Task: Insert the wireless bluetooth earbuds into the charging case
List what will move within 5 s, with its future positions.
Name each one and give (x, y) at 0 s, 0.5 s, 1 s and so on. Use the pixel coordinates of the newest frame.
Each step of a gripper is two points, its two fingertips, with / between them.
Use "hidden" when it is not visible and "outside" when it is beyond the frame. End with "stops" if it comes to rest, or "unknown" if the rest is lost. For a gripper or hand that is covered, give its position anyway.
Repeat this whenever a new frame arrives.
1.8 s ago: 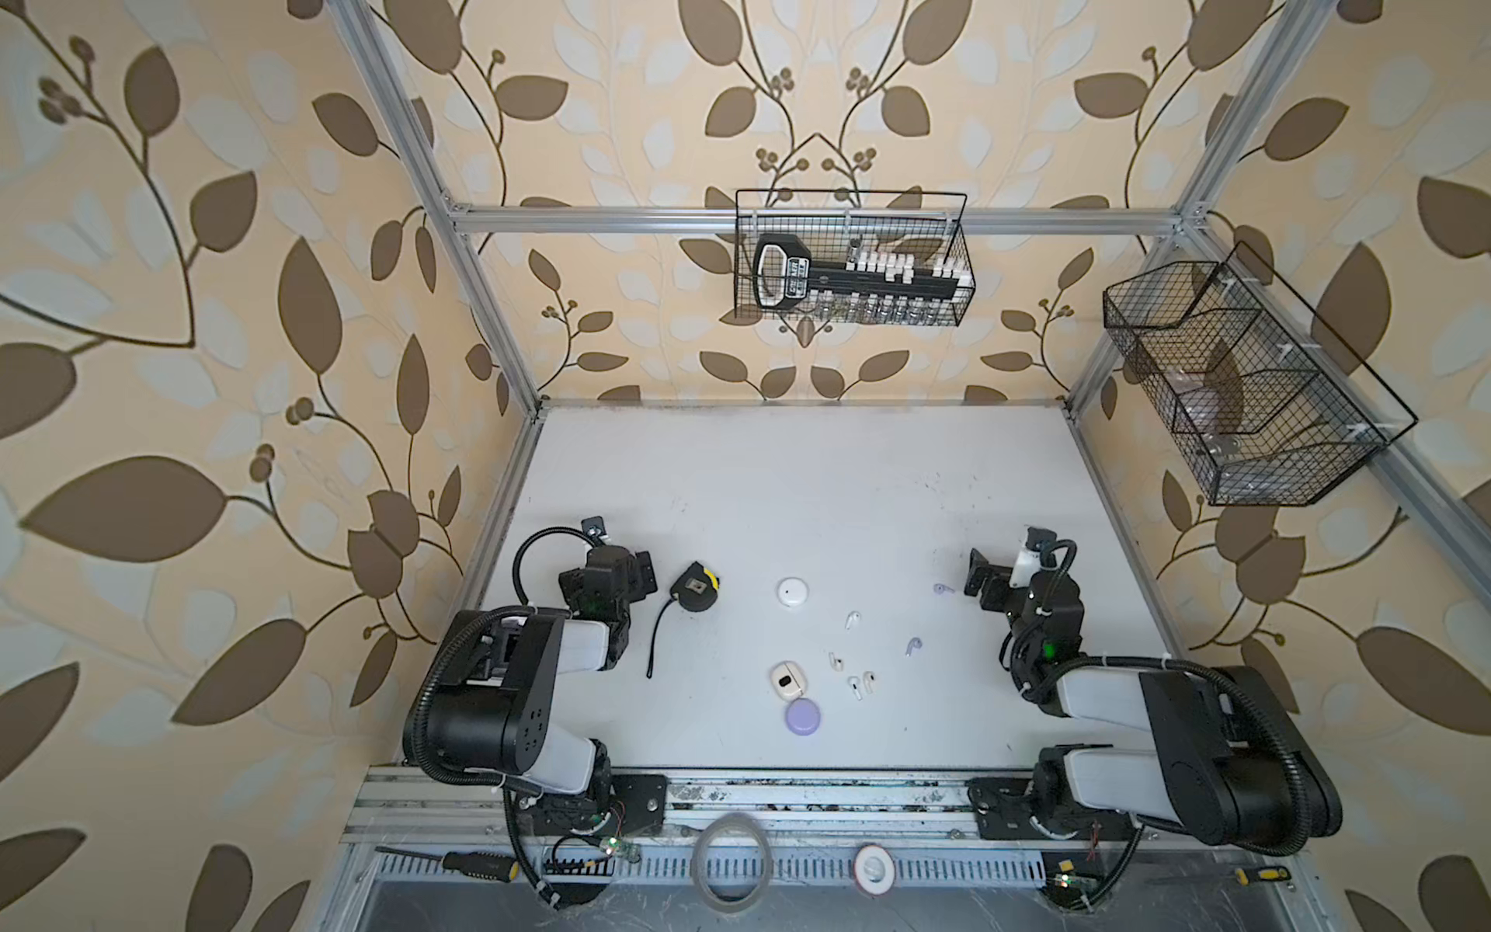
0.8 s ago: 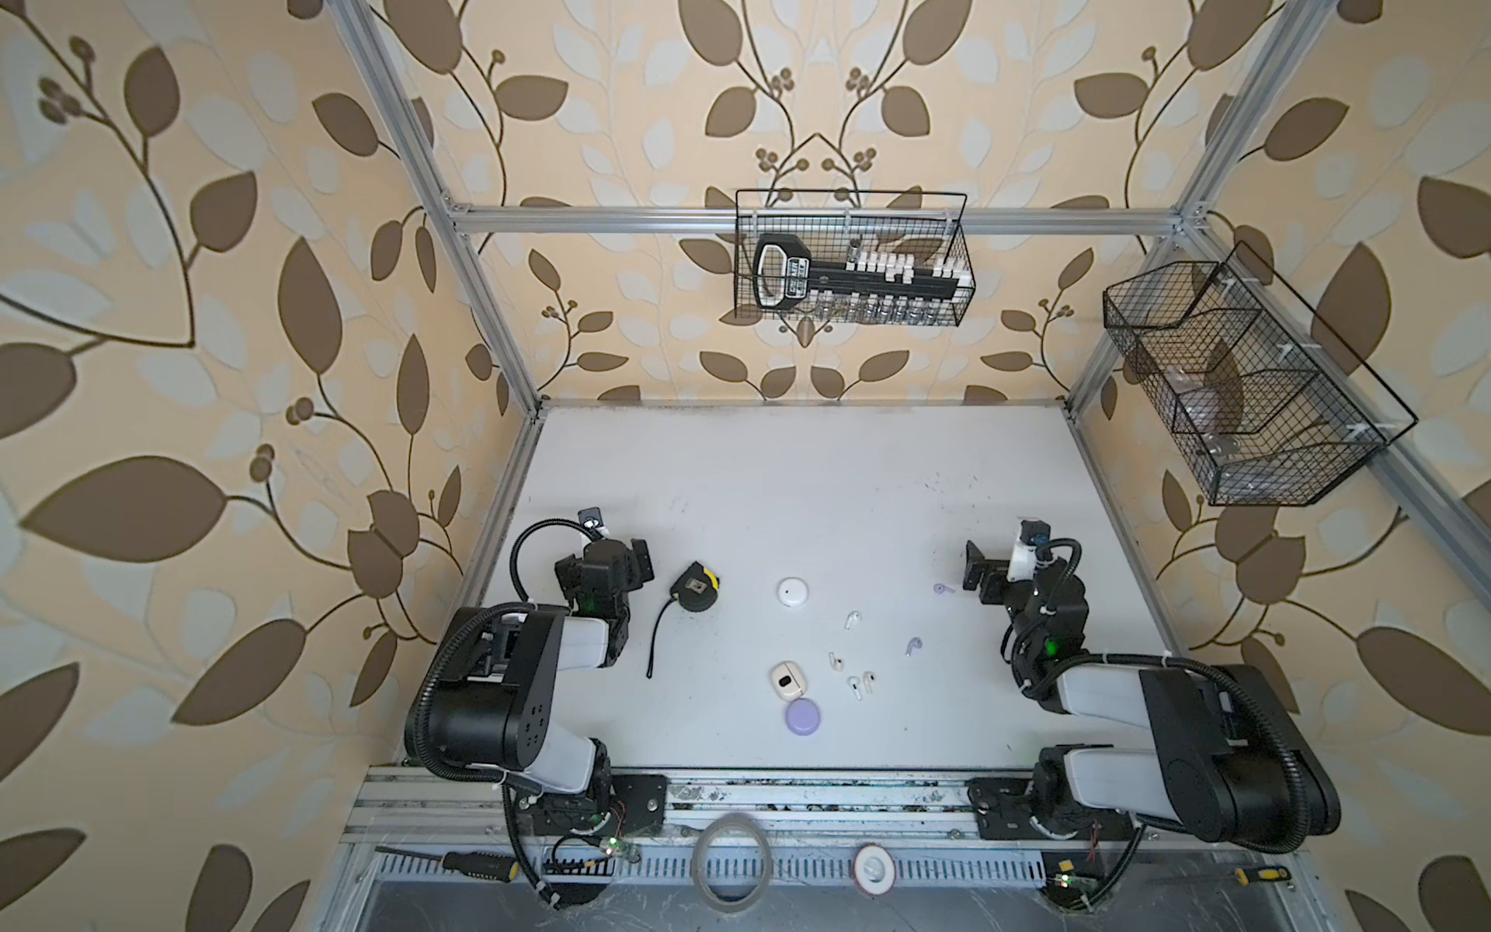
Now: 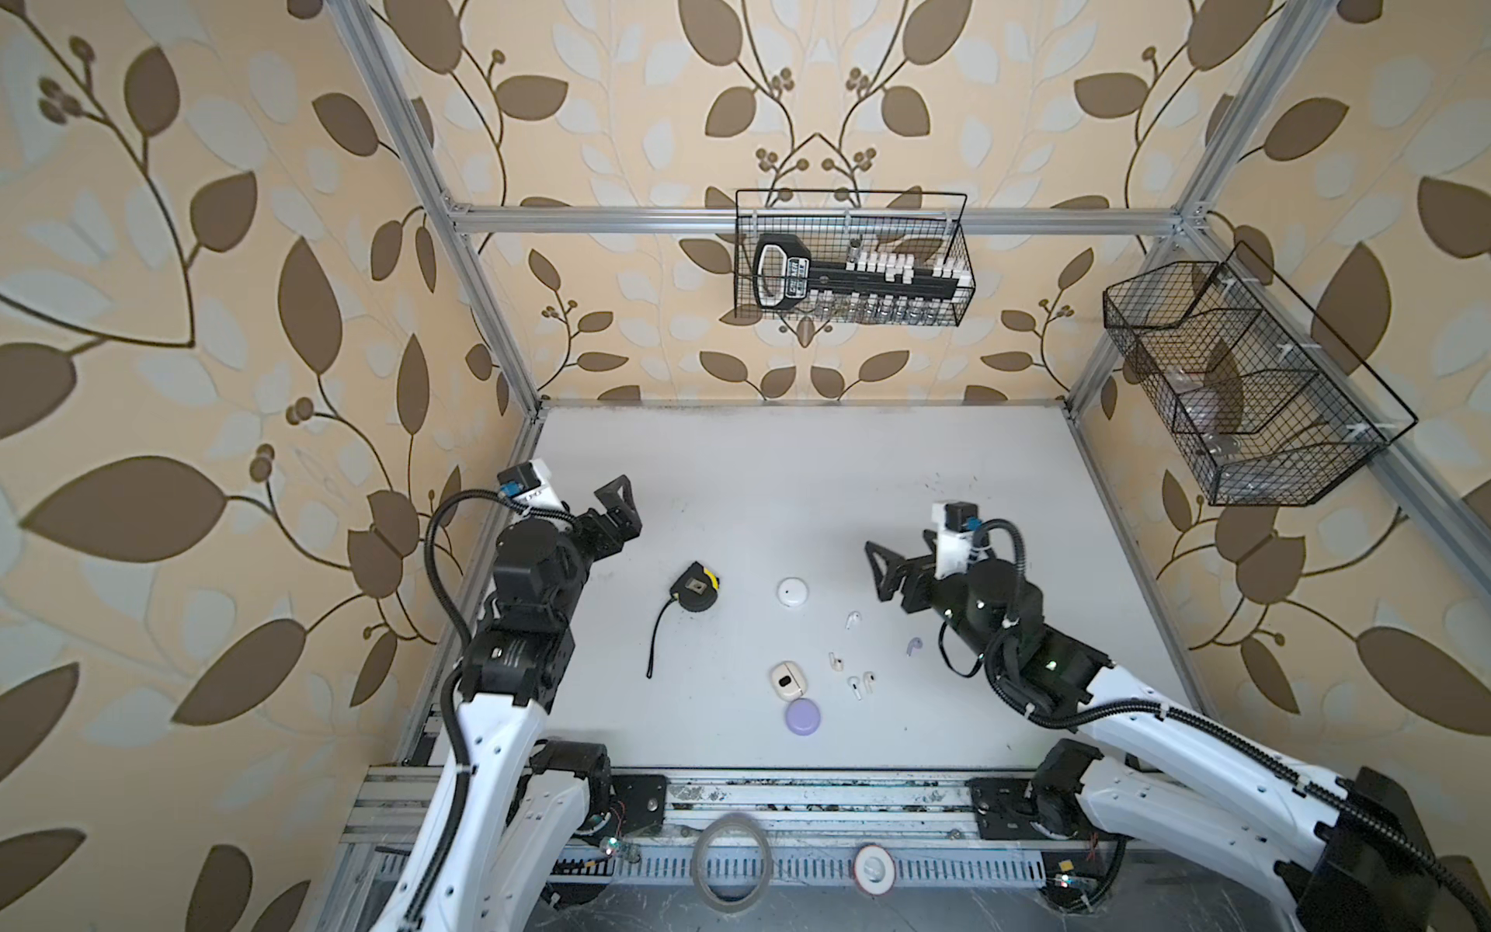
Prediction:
robot's left gripper: (568, 505)/(623, 483) (593, 594)/(640, 570) (604, 599)/(650, 575) (604, 600)/(649, 576) (604, 600)/(649, 576) (604, 600)/(649, 576) (604, 600)/(649, 576) (615, 605)/(656, 574) (681, 560)/(707, 547) (748, 591)/(768, 593) (766, 590)/(781, 593)
robot's right gripper: (869, 545)/(922, 535) (793, 617)/(834, 581) (780, 614)/(810, 580) (782, 621)/(806, 592) (779, 620)/(805, 590) (768, 616)/(793, 587) (770, 614)/(789, 591) (773, 615)/(788, 595) (783, 589)/(797, 560) (798, 603)/(811, 570) (789, 614)/(800, 582)

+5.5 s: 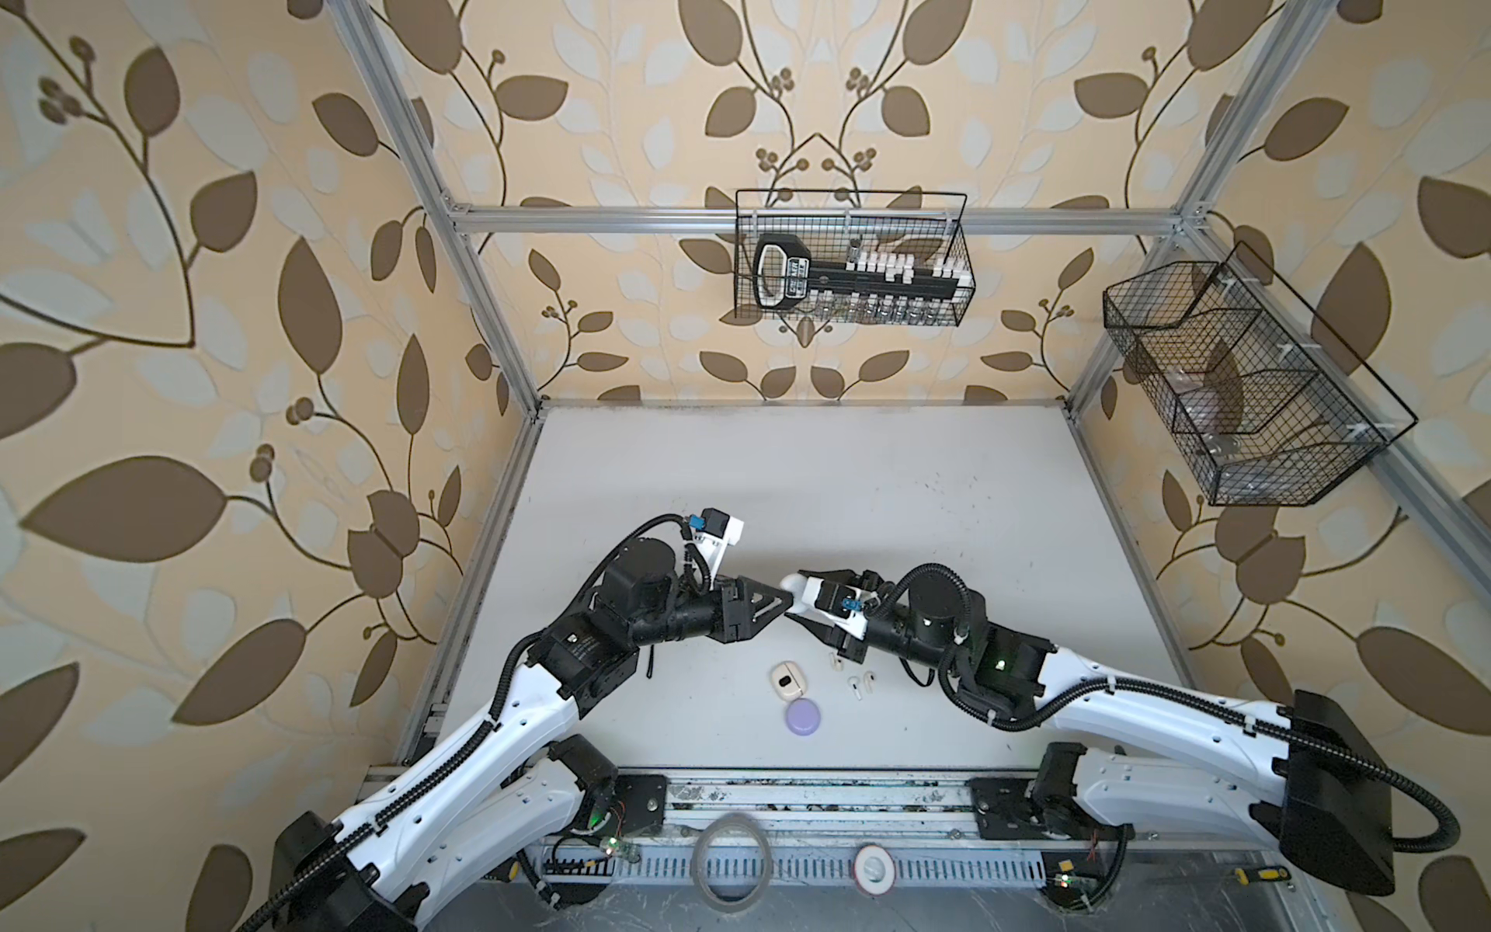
white round charging case: (794, 587) (792, 587) (792, 585) (781, 604) (779, 629) (780, 642) (779, 623) (776, 592) (773, 567) stops
robot's left gripper: (775, 595)/(790, 599) (784, 601)/(796, 605) (790, 600)/(795, 602) (777, 600)/(782, 607) (773, 643)/(776, 654) (777, 642)/(779, 653) (778, 645)/(780, 656) (777, 630)/(780, 641) (765, 560)/(770, 569) (764, 587)/(770, 595) (760, 588)/(766, 597)
robot's right gripper: (788, 611)/(799, 578) (786, 612)/(797, 579) (785, 612)/(797, 577) (806, 622)/(824, 578) (795, 653)/(807, 608) (786, 648)/(794, 618) (795, 624)/(804, 600) (829, 587)/(860, 556) (873, 601)/(904, 594) (856, 645)/(889, 638) (837, 632)/(869, 627)

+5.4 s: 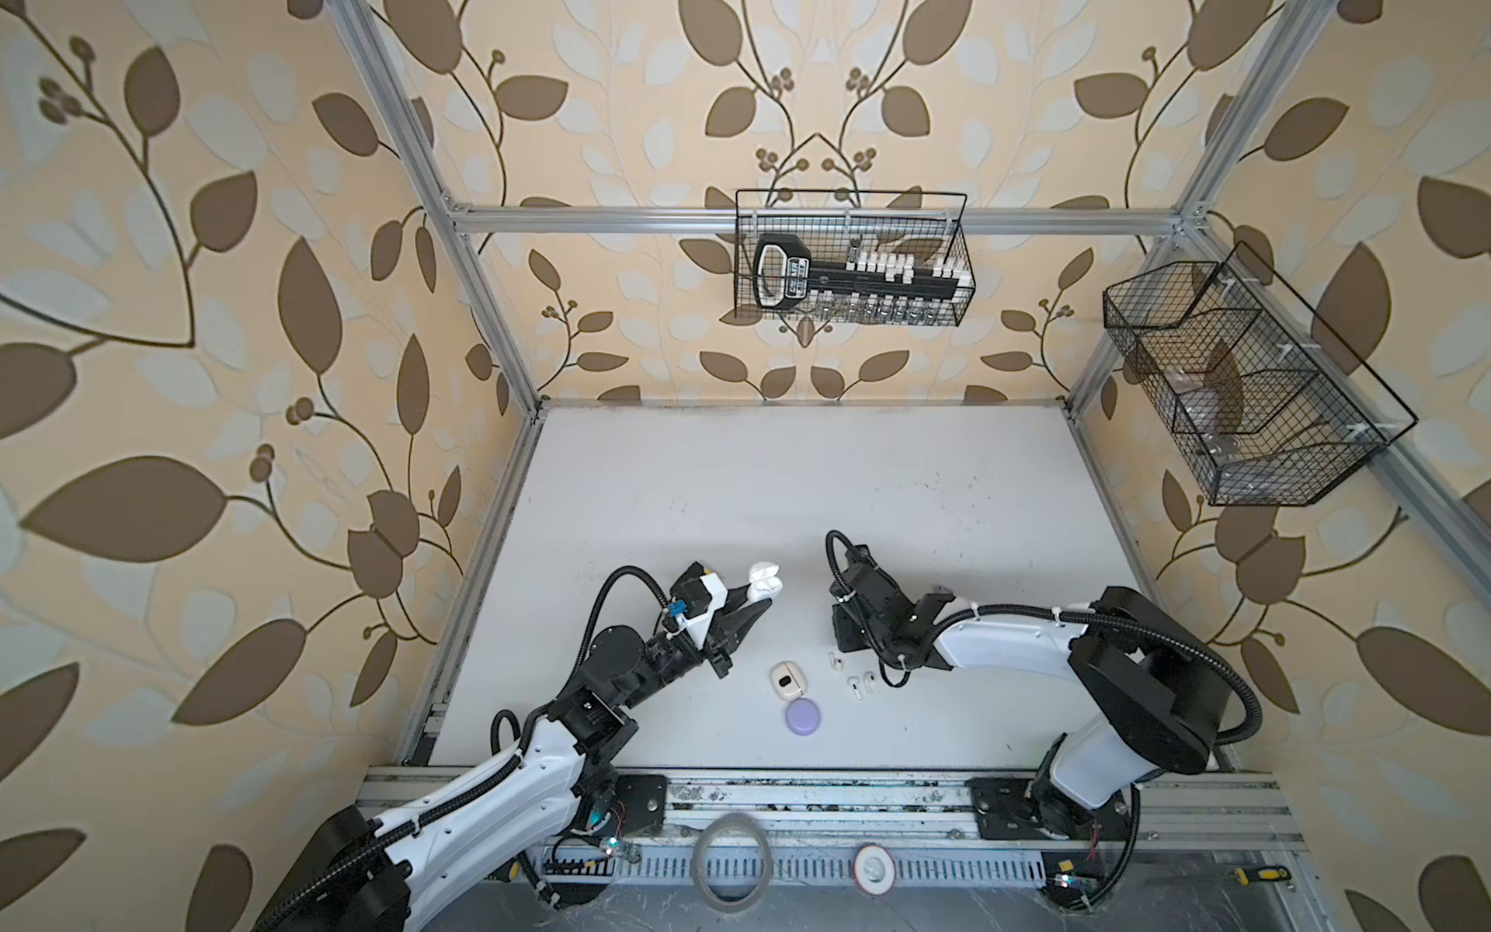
robot's right gripper: (835, 620)/(861, 616) (825, 625)/(845, 620) (825, 624)/(845, 620) (814, 628)/(831, 623) (815, 630)/(838, 623) (822, 635)/(844, 628) (823, 631)/(845, 623) (817, 615)/(838, 606) (819, 635)/(838, 623) stops

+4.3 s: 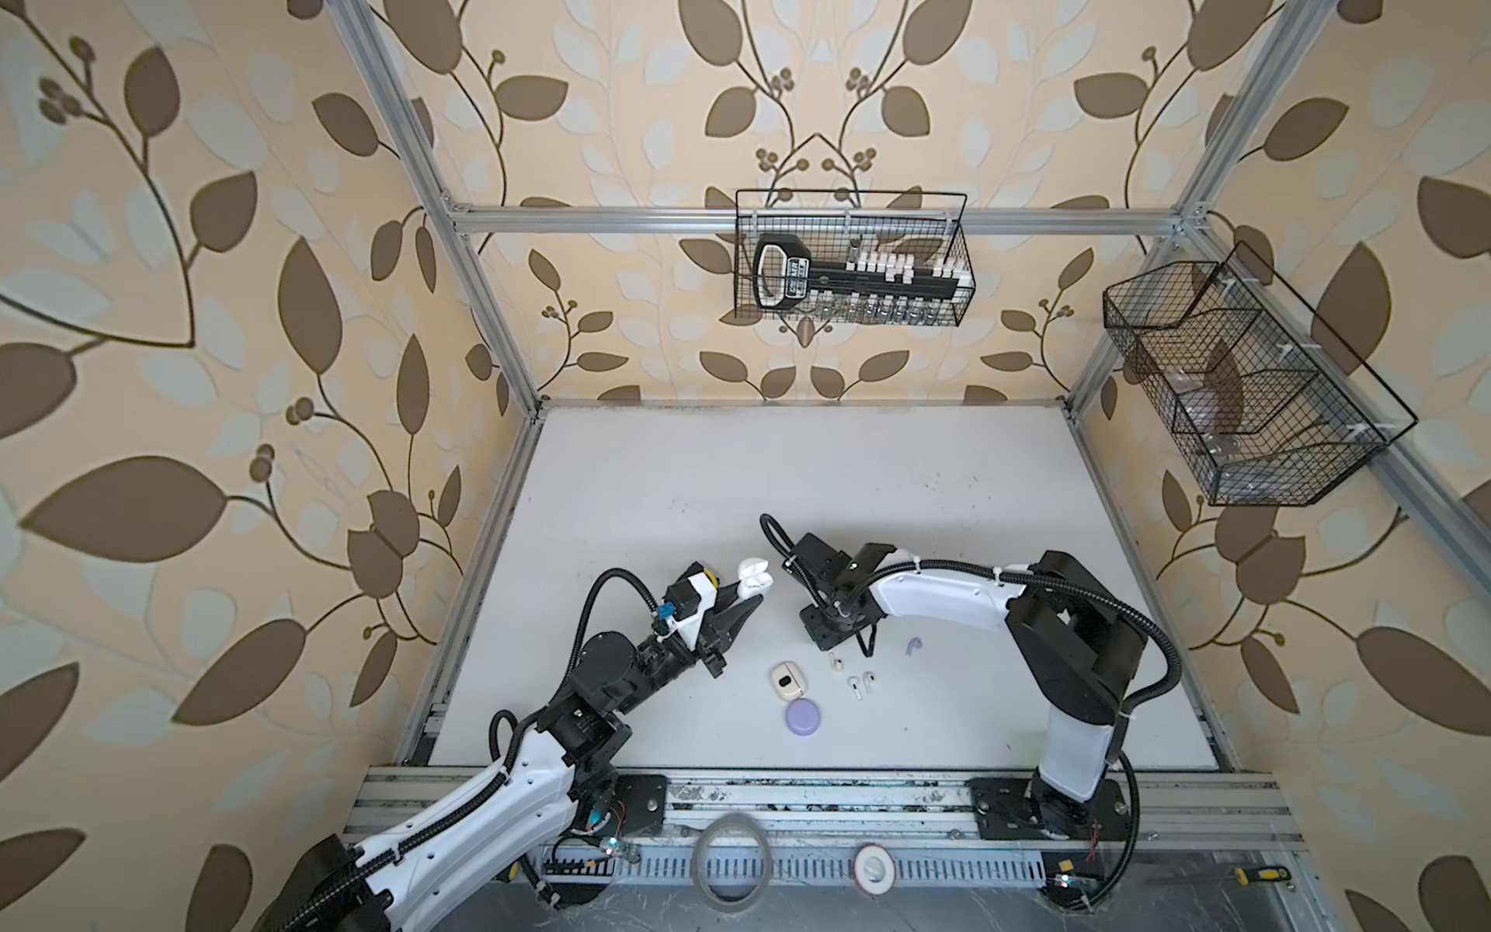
white earbud: hidden hidden hidden hidden hidden (808, 571) (787, 572) (771, 577) (767, 588) stops
robot's right gripper: (819, 634)/(838, 623) (819, 630)/(833, 622) (820, 630)/(833, 623) (828, 628)/(837, 623) (832, 624)/(838, 621) (809, 580)/(813, 578) (787, 576)/(790, 574) (767, 582)/(770, 580) (765, 598)/(767, 596) stops

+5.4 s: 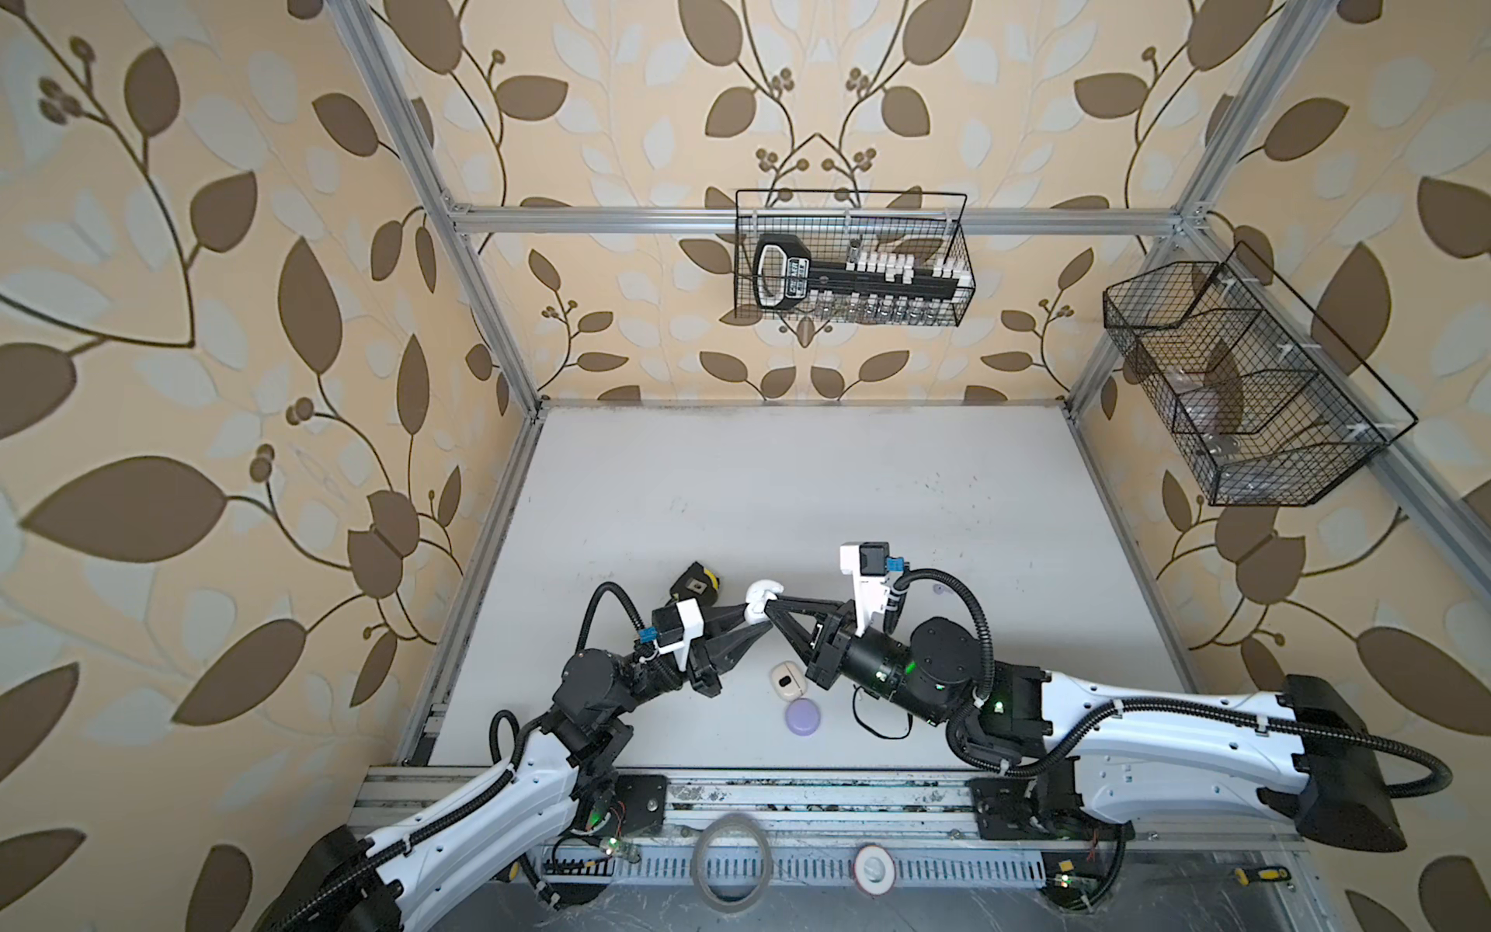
robot's right gripper: (769, 605)/(771, 603) (768, 607)/(775, 603) (769, 603)/(785, 596) (810, 595)/(814, 593) (774, 603)/(776, 602) (766, 603)/(768, 602) (847, 609)/(870, 598) (865, 684)/(890, 671) (854, 706)/(876, 694) (839, 696)/(861, 684) (840, 691)/(863, 679)

